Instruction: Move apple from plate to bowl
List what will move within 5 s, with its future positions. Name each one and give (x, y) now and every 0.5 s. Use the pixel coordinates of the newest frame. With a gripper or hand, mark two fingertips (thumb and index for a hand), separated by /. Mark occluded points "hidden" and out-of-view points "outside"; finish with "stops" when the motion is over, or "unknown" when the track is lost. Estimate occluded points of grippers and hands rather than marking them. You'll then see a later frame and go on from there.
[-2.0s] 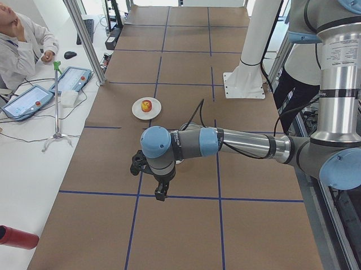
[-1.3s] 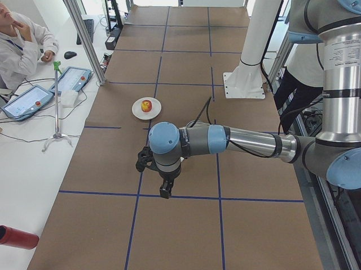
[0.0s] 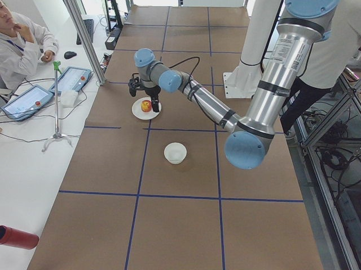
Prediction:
red-yellow apple: (146, 106) (146, 106) (146, 106) (146, 106) (146, 105) (146, 105) (145, 101) (162, 117) (175, 137) (176, 143) (178, 148)
robot gripper: (156, 111)/(154, 106) (152, 110)/(150, 105) (148, 110)/(147, 104) (146, 109)/(145, 104) (147, 110)/(145, 104) (147, 110)/(145, 105) (147, 107)/(144, 101) (164, 123)/(163, 118) (177, 144)/(175, 138) (178, 150)/(176, 144) (180, 156)/(178, 149)

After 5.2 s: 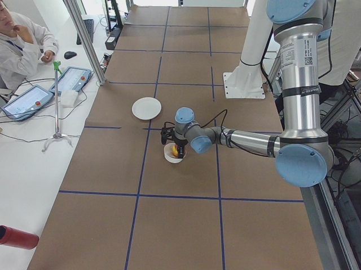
robot gripper: (180, 157)/(178, 151) (180, 157)/(180, 149) (179, 168)/(180, 159) (179, 182)/(182, 173) (188, 207)/(189, 198) (191, 212)/(192, 202) (191, 212)/(192, 202) (186, 209)/(188, 199) (183, 207)/(184, 198) (181, 208)/(183, 199) (179, 209)/(181, 200)
human hand on the left: (15, 30)/(14, 25) (15, 30)/(14, 26) (14, 30)/(13, 26) (14, 29)/(13, 24) (13, 27)/(14, 20) (12, 25)/(13, 18) (12, 24)/(12, 16) (13, 26)/(14, 18) stops

